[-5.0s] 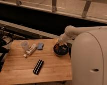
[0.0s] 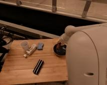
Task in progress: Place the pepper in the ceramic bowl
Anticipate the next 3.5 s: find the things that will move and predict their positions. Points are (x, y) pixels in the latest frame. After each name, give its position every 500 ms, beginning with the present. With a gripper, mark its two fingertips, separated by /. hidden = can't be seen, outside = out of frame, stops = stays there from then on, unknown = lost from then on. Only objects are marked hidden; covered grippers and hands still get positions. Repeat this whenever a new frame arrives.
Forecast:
small reddish pepper: (58, 46) (58, 46) (58, 46) (57, 45) (57, 45) (57, 44) (59, 46) (61, 46)
robot's right gripper: (59, 43)/(60, 44) (58, 43)/(59, 44) (58, 43)/(58, 44) (57, 43)/(58, 44) (58, 43)/(59, 44) (57, 42)/(57, 43) (62, 45)/(62, 45) (60, 43)/(63, 47)

